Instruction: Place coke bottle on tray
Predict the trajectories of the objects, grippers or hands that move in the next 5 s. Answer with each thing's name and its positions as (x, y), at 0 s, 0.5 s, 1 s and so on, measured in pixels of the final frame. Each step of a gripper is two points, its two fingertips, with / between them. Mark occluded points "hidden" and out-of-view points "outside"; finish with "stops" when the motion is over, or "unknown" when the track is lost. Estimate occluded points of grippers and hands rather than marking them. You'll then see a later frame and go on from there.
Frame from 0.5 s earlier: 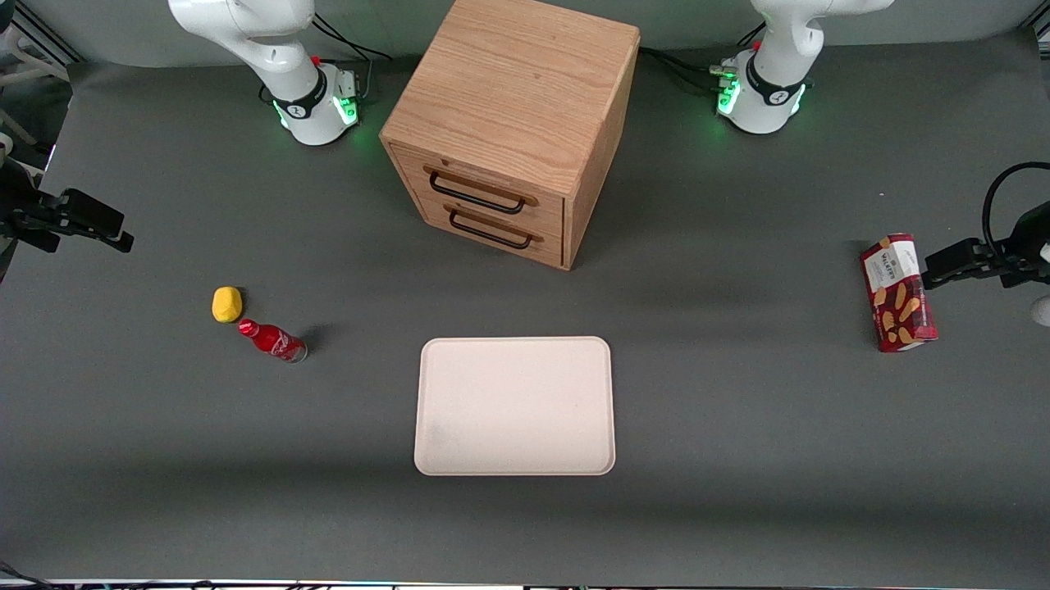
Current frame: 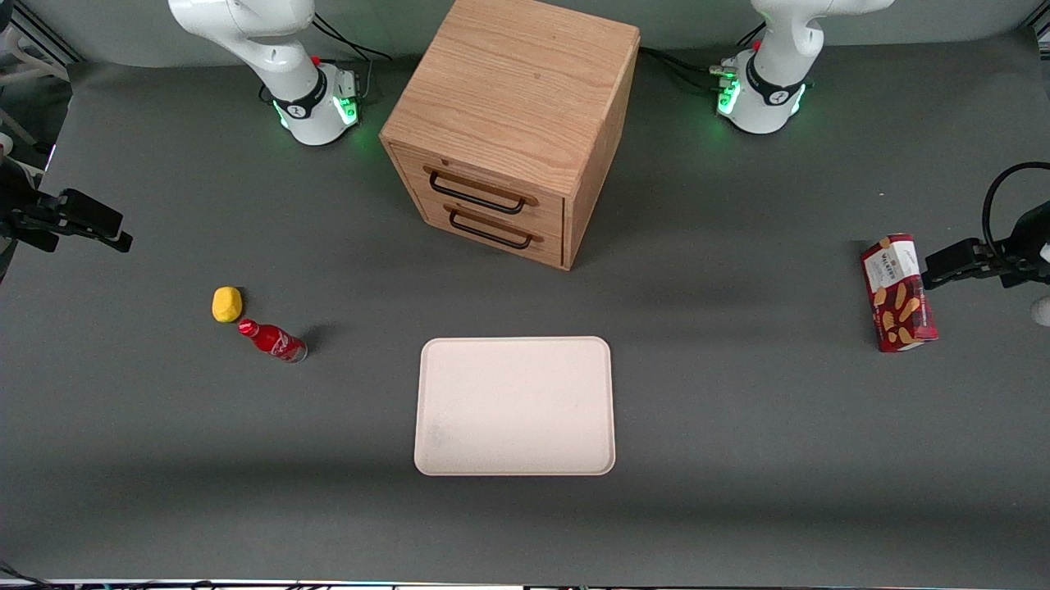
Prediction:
red coke bottle: (274, 341) (274, 341) (274, 341) (274, 341) (274, 341) (274, 341) (274, 341) (274, 341) (268, 338) (245, 328) (223, 319)
gripper: (60, 246)/(128, 246) (63, 242)/(130, 243) (52, 237)/(119, 236) (69, 275)/(134, 272) (89, 281)/(154, 277) (137, 315)/(196, 310) (205, 340)/(255, 336) (235, 335)/(281, 332) (227, 331)/(271, 329) (245, 332)/(260, 331) (212, 320)/(229, 319)

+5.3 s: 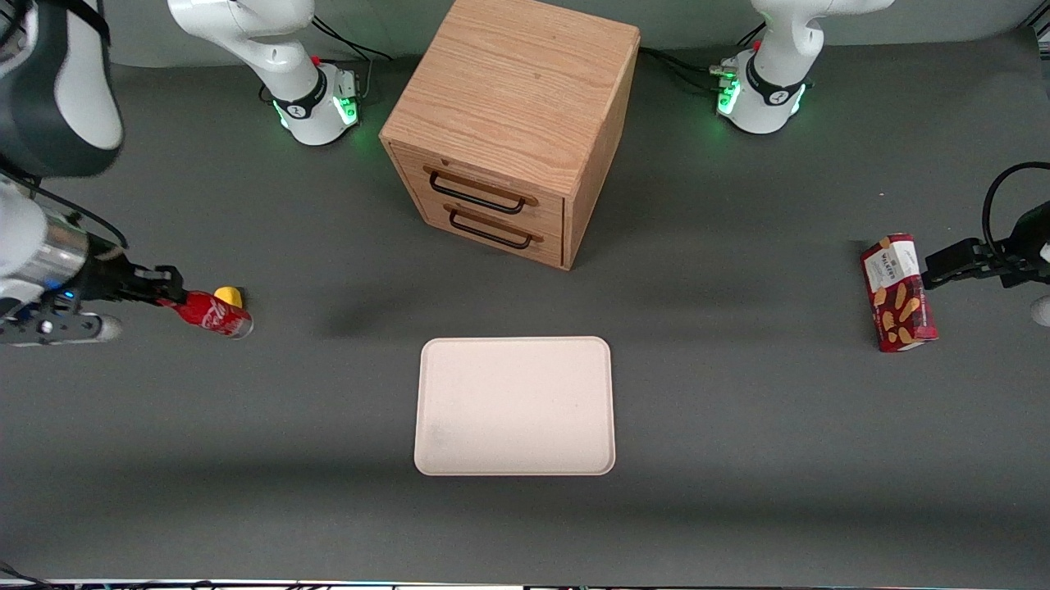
red coke bottle: (210, 313) (287, 331) (365, 350) (415, 372) (429, 391) (433, 407) (433, 411) stops
gripper: (167, 301)/(186, 300) (138, 272)/(159, 271) (306, 334)/(326, 335) (398, 354)/(416, 358) (400, 381)/(417, 386) (408, 396)/(424, 400) (401, 403)/(430, 412) (316, 344)/(372, 362) (177, 254)/(243, 259) (72, 249)/(138, 244) (50, 279)/(117, 271)

